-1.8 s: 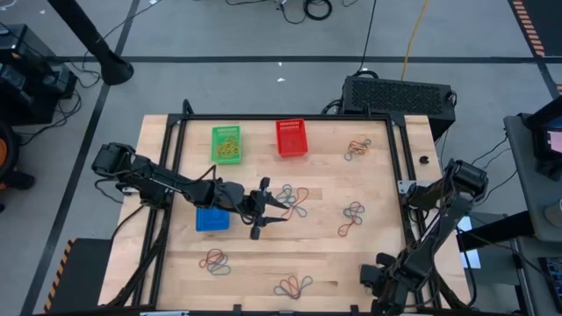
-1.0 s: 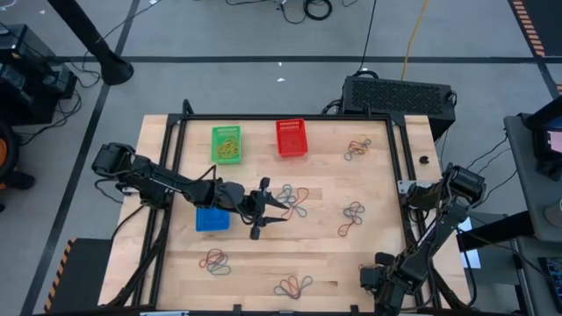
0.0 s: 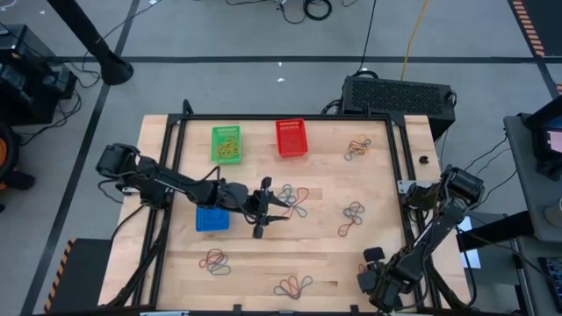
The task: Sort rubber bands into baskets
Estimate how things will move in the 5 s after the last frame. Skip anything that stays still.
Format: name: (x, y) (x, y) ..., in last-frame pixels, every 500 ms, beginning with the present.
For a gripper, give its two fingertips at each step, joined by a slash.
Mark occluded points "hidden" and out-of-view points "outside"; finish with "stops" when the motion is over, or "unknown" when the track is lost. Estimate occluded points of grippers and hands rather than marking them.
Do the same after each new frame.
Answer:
yellow rubber band: hidden hidden hidden hidden (342, 272) (324, 268) (318, 261) (318, 258) (305, 229) (277, 193) (244, 164)
robot's left gripper: (290, 208)/(289, 219) (291, 208)/(289, 218) (293, 213)/(291, 223) (296, 218)/(293, 228) (318, 242)/(313, 253) (322, 256)/(316, 265) (322, 256)/(316, 264) (319, 259)/(319, 259) (313, 237)/(313, 237) (262, 155)/(262, 155) (229, 124)/(229, 124)
robot's right gripper: (377, 289)/(373, 279) (380, 284)/(380, 284) (383, 287)/(383, 287) (368, 283)/(368, 283) (341, 269)/(341, 269) (324, 270)/(324, 270) (316, 259)/(316, 258) (318, 259)/(318, 254) (328, 255)/(326, 241) (325, 222)/(327, 212) (328, 221)/(329, 212)

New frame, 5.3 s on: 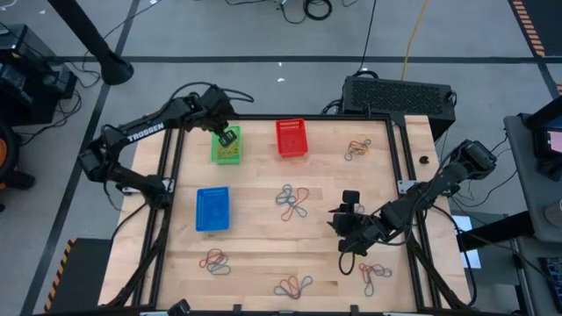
robot's left gripper: (225, 125)/(225, 125) (226, 137)/(226, 138) (221, 137)/(225, 142) (240, 144)/(244, 151) (274, 192)/(273, 201) (274, 198)/(273, 207) stops
robot's right gripper: (328, 221)/(329, 212) (328, 221)/(329, 212) (328, 221)/(329, 212) (336, 185)/(339, 176) (353, 145)/(360, 141) (354, 148)/(361, 145) (356, 148)/(360, 146) (355, 150)/(358, 148) (360, 137)/(360, 137) (364, 140)/(364, 140) (358, 141)/(361, 140)

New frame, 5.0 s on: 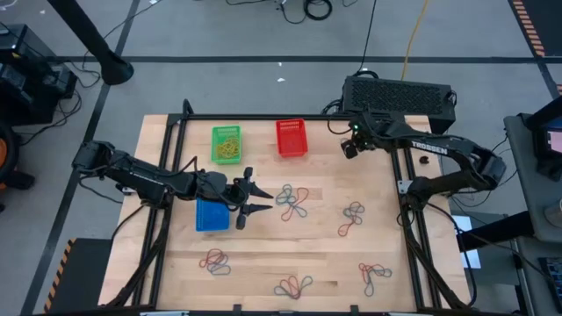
robot's right gripper: (358, 141)/(361, 140) (358, 149)/(365, 145) (360, 151)/(366, 148) (362, 147)/(363, 147) (365, 136)/(365, 136) (369, 132)/(369, 132) (360, 155)/(362, 153) (355, 159)/(363, 154) (352, 163)/(359, 160) stops

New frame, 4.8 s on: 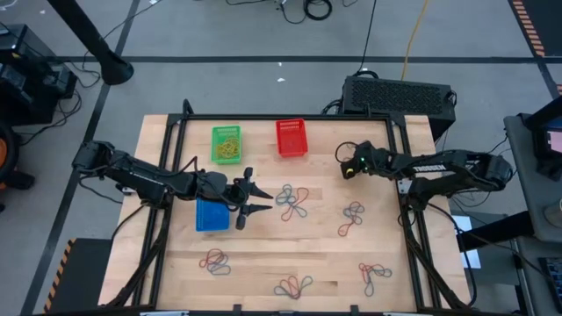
yellow rubber band: hidden hidden hidden (355, 162) (335, 184) (316, 206) (312, 211) (312, 212) (310, 212) (278, 184) (244, 157)
robot's left gripper: (273, 198)/(272, 207) (273, 198)/(272, 207) (273, 199)/(272, 208) (273, 199)/(272, 208) (297, 204)/(296, 213) (313, 205)/(311, 214) (313, 206)/(311, 214) (312, 208)/(311, 212) (311, 210)/(311, 211) (290, 183)/(290, 184) (240, 138)/(240, 138)
robot's right gripper: (350, 162)/(357, 159) (353, 157)/(353, 157) (351, 143)/(351, 143) (351, 136)/(351, 136) (325, 185)/(325, 185) (315, 207)/(315, 207) (314, 210)/(314, 210) (314, 210)/(314, 210) (313, 210)/(313, 207) (319, 203)/(321, 195) (319, 200)/(321, 191)

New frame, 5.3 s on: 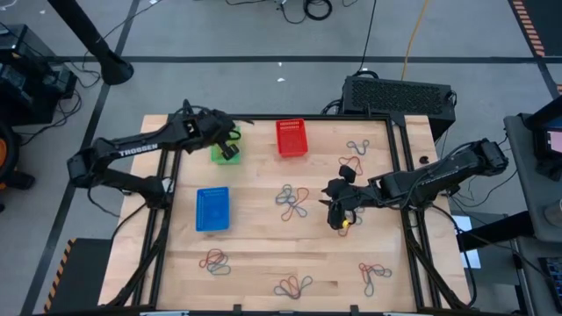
robot's left gripper: (229, 131)/(229, 131) (218, 140)/(218, 140) (222, 136)/(223, 137) (222, 130)/(226, 136) (238, 140)/(242, 146) (270, 187)/(269, 195) (284, 201)/(283, 209) stops
robot's right gripper: (320, 201)/(322, 192) (320, 201)/(322, 192) (317, 201)/(319, 192) (317, 201)/(319, 192) (318, 201)/(320, 193) (318, 201)/(320, 192) (306, 205)/(308, 196) (298, 209)/(300, 201) (292, 212)/(294, 204) (288, 208)/(290, 200) (289, 203)/(290, 200)

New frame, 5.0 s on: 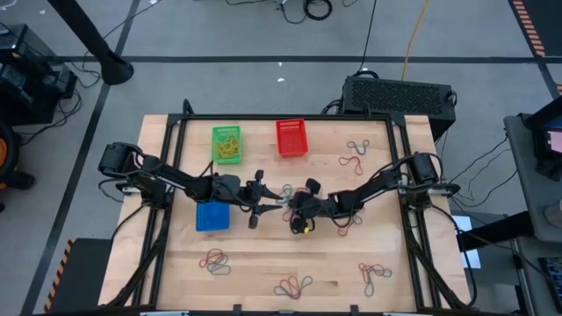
gray rubber band: (293, 201) (290, 200) (293, 224) (290, 217) (288, 216) (287, 217) (284, 212) (273, 208) (239, 215) (223, 215) (214, 212)
robot's left gripper: (283, 199)/(282, 207) (283, 200)/(282, 207) (283, 199)/(282, 207) (283, 206)/(281, 213) (283, 206)/(281, 213) (283, 205)/(282, 208) (283, 206)/(283, 206) (274, 204)/(274, 204) (233, 206)/(233, 207) (208, 196)/(208, 196) (208, 204)/(208, 204)
robot's right gripper: (289, 203)/(290, 200) (289, 194)/(289, 194) (289, 215)/(289, 215) (287, 214)/(287, 214) (285, 210)/(285, 210) (285, 210)/(285, 210) (286, 211)/(286, 209) (293, 210)/(295, 203) (297, 221)/(297, 214) (298, 221)/(298, 214) (296, 211)/(296, 205)

